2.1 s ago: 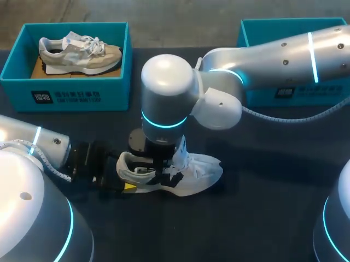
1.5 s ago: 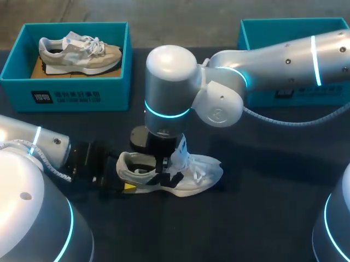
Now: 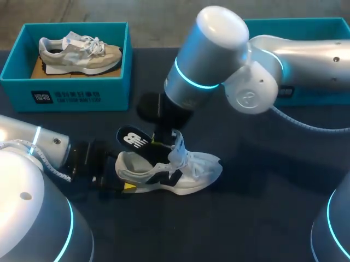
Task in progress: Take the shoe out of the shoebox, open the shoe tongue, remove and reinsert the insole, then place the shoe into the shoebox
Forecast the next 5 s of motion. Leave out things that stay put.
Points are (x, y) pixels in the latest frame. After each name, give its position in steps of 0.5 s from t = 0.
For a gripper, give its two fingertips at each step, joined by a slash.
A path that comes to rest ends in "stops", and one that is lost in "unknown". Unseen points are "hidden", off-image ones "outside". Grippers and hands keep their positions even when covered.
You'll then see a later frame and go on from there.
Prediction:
black insole: (160, 157) (145, 153) (144, 153) (144, 153) (144, 153) (144, 153) (144, 153) (142, 151) (136, 139) (129, 129) (128, 119)
robot's right gripper: (155, 143)/(155, 143) (139, 139)/(139, 139) (138, 146)/(138, 137) (144, 141)/(143, 132) (142, 143)/(141, 136) (132, 146)/(133, 139) (126, 148)/(126, 142) (122, 146)/(122, 145) (114, 129)/(114, 128) (106, 115)/(106, 114) (106, 115)/(106, 115)

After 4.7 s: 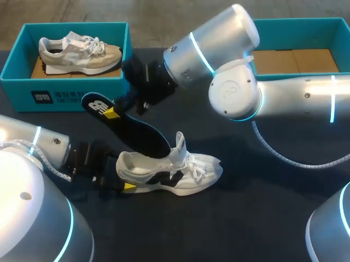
black insole: (128, 127) (128, 114) (127, 95) (124, 67) (127, 55) (140, 50) (154, 49) (169, 48) (188, 53) (203, 68) (203, 89)
robot's right gripper: (106, 115)/(106, 115) (105, 108)/(105, 108) (108, 77)/(108, 76) (108, 44)/(108, 44) (115, 30)/(115, 30) (126, 22)/(126, 21) (129, 16)/(130, 16) (150, 15)/(150, 15) (171, 16)/(172, 16) (189, 33)/(189, 34) (188, 54)/(189, 54)

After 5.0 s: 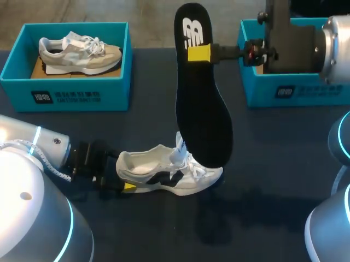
robot's left gripper: (136, 164)/(134, 186) (136, 164)/(134, 186) (135, 164)/(133, 188) (127, 160)/(124, 185) (121, 151)/(116, 175) (119, 142)/(112, 164) (121, 141)/(115, 164) (129, 139)/(127, 161) (131, 139)/(131, 163) (129, 139)/(129, 164) (142, 135)/(144, 159)

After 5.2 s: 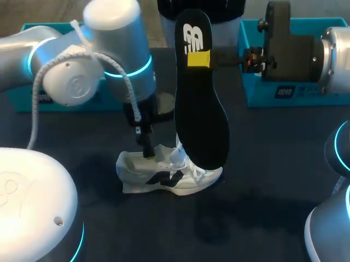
white sneaker with black logo: (169, 171) (169, 171) (169, 171) (168, 171) (166, 167) (167, 159) (169, 158) (170, 150) (177, 146) (186, 145) (185, 152)
robot's left gripper: (148, 133)/(151, 157) (161, 138)/(162, 160) (162, 146)/(163, 160) (160, 154)/(160, 155) (159, 153)/(158, 154) (164, 143)/(163, 144) (165, 140)/(164, 141) (169, 134)/(167, 134) (180, 130)/(179, 130) (191, 132)/(190, 132) (192, 139)/(190, 138)

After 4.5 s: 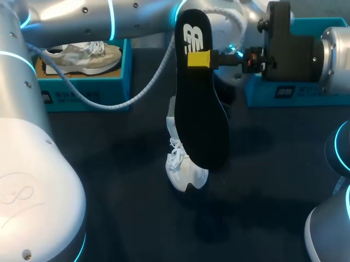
white sneaker with black logo: (186, 145) (185, 152) (183, 158) (182, 165) stops
black insole: (201, 93) (201, 93) (201, 93) (201, 93) (201, 93) (201, 93) (201, 93) (206, 86) (225, 70) (238, 60) (235, 59)
robot's left gripper: (191, 132)/(190, 132) (192, 139)/(190, 138) (190, 147)/(188, 146) (192, 154)/(188, 152) (204, 149)/(185, 142) (211, 123)/(182, 119) (197, 114)/(166, 114) (198, 109)/(167, 115) (196, 84)/(166, 98) (189, 55)/(164, 80) (182, 43)/(165, 73)
robot's right gripper: (188, 60)/(188, 60) (188, 60)/(188, 60) (188, 60)/(188, 60) (188, 60)/(188, 60) (188, 60)/(188, 60) (188, 60)/(188, 60) (188, 60)/(188, 60) (193, 53)/(193, 53) (220, 27)/(220, 28) (237, 20)/(237, 21) (235, 24)/(235, 25)

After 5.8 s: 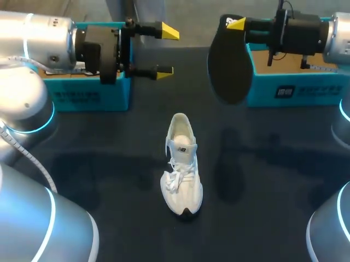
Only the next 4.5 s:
black insole: (230, 58) (228, 59) (219, 53) (208, 53) (203, 57) (199, 57) (196, 55) stops
robot's left gripper: (179, 38)/(173, 69) (180, 33)/(177, 64) (191, 37)/(189, 68) (198, 38)/(196, 67) (202, 45)/(201, 59) (203, 52)/(203, 54) (199, 51)/(199, 53) (196, 50)/(196, 52) stops
robot's right gripper: (227, 28)/(227, 29) (225, 28)/(224, 29) (219, 21)/(219, 22) (206, 23)/(206, 25) (200, 28)/(200, 29) (198, 29)/(198, 30) (204, 23)/(204, 45) (216, 21)/(214, 54) (229, 35)/(226, 64) (259, 35)/(257, 65)

